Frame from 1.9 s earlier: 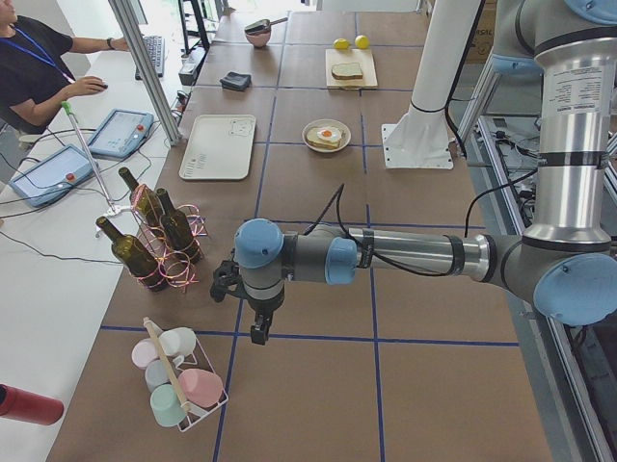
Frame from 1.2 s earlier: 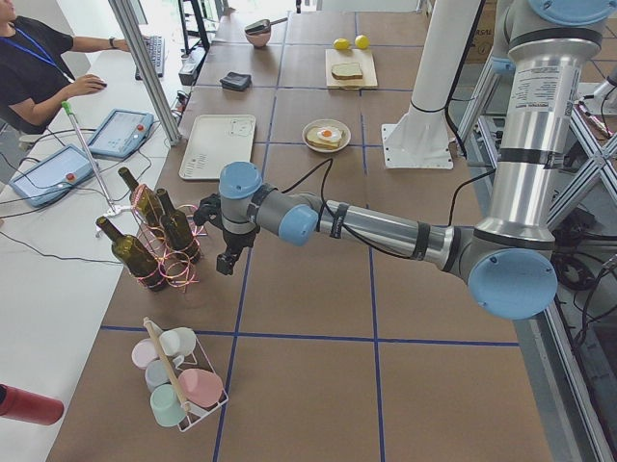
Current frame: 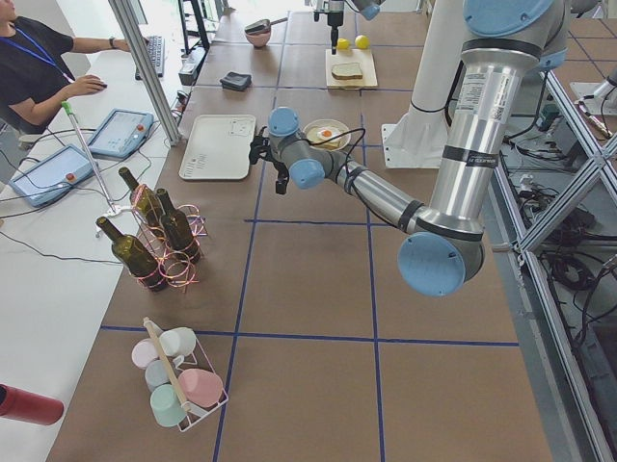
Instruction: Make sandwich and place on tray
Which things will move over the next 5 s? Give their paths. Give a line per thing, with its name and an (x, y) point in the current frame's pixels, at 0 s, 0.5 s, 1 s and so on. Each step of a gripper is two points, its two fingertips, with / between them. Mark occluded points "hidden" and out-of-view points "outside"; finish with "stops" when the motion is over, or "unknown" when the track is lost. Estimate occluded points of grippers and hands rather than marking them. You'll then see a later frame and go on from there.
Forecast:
plain bread slice: (347, 70) (347, 70) (347, 70) (347, 70) (347, 70) (347, 70) (341, 70) (335, 70) (329, 70) (314, 84) (321, 107)
robot's right gripper: (335, 57)/(335, 52) (343, 63)/(342, 57) (344, 68)/(343, 62) (346, 68)/(345, 63) (347, 70)/(346, 66) (347, 68)/(347, 68) (348, 67)/(348, 66) (347, 58)/(346, 58) (332, 62)/(332, 62) (313, 75)/(313, 75) (322, 104)/(322, 104)

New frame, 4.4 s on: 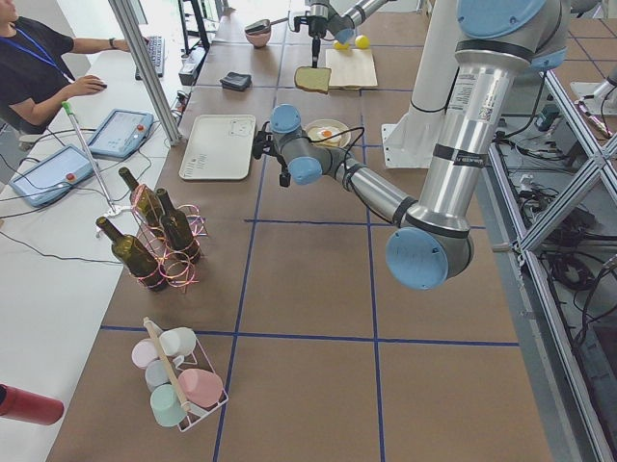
plain bread slice: (312, 80) (320, 103) (327, 127) (328, 130) (327, 130) (327, 131) (327, 131) (327, 131) (327, 131) (319, 129) (303, 126)
round plate with egg toast: (326, 136) (326, 136) (326, 136) (326, 136) (326, 136) (326, 136) (326, 136) (326, 136) (326, 136) (318, 134) (303, 131)
robot's left gripper: (287, 184)/(293, 162) (286, 184)/(292, 161) (286, 183)/(292, 161) (285, 182)/(291, 160) (291, 171)/(296, 149) (311, 156)/(313, 140) (320, 155)/(322, 144) (323, 157)/(325, 148) (324, 155)/(325, 152) (322, 151)/(322, 150) (306, 147)/(306, 146)
robot's right gripper: (316, 71)/(316, 71) (319, 99)/(319, 100) (330, 117)/(330, 117) (330, 122)/(330, 122) (320, 111)/(321, 112) (304, 83)/(307, 87) (295, 64)/(299, 69) (293, 59)/(298, 64) (293, 58)/(298, 63) (292, 56)/(297, 60) (292, 48)/(297, 54)

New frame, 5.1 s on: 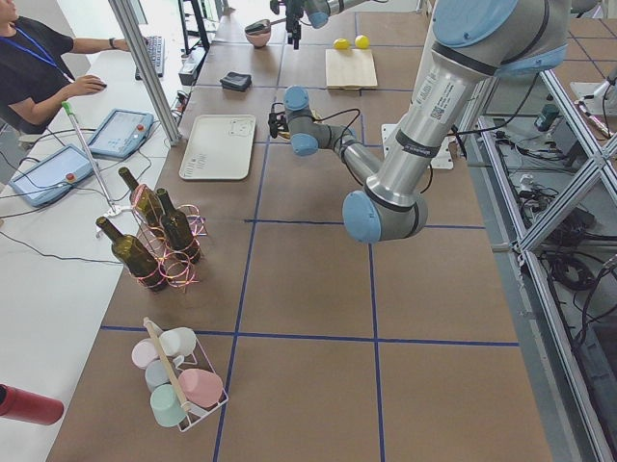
plain bread slice: (298, 125) (272, 121) (257, 120) (239, 122) (224, 129) (216, 135) stops
round plate with egg toast: (298, 130) (273, 126) (258, 125) (240, 127) (224, 135) (216, 141) stops
robot's left gripper: (301, 144)/(300, 143) (281, 137)/(281, 137) (272, 136)/(272, 135) (258, 138)/(258, 138) (241, 151)/(240, 151) (236, 155)/(235, 154) (236, 153)/(234, 150) (237, 156)/(229, 144) (243, 157)/(235, 142) (253, 167)/(249, 146) (243, 190)/(247, 170)
robot's right gripper: (292, 47)/(297, 52) (291, 42)/(296, 47) (281, 39)/(284, 41) (279, 39)/(279, 36) (280, 32)/(279, 27) (282, 25)/(281, 19) (282, 22)/(282, 16) (283, 22)/(282, 15) (288, 21)/(287, 15) (305, 21)/(303, 14) (311, 8)/outside

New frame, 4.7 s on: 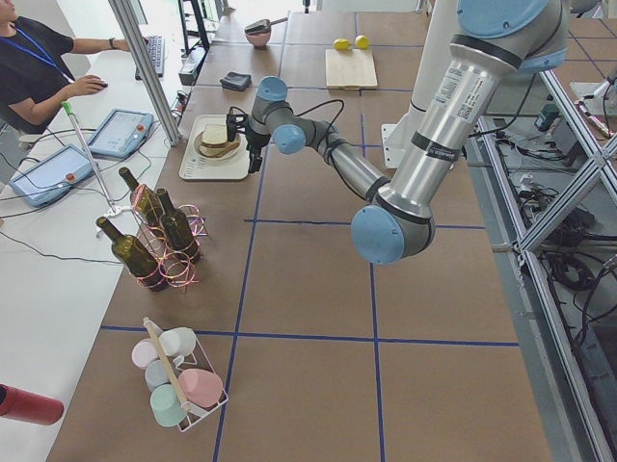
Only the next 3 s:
robot's left gripper: (251, 173)/(249, 152) (235, 207)/(244, 187) (228, 258)/(243, 236) (247, 321)/(262, 291) (267, 340)/(276, 305) (269, 336)/(276, 301) (270, 333)/(276, 297)

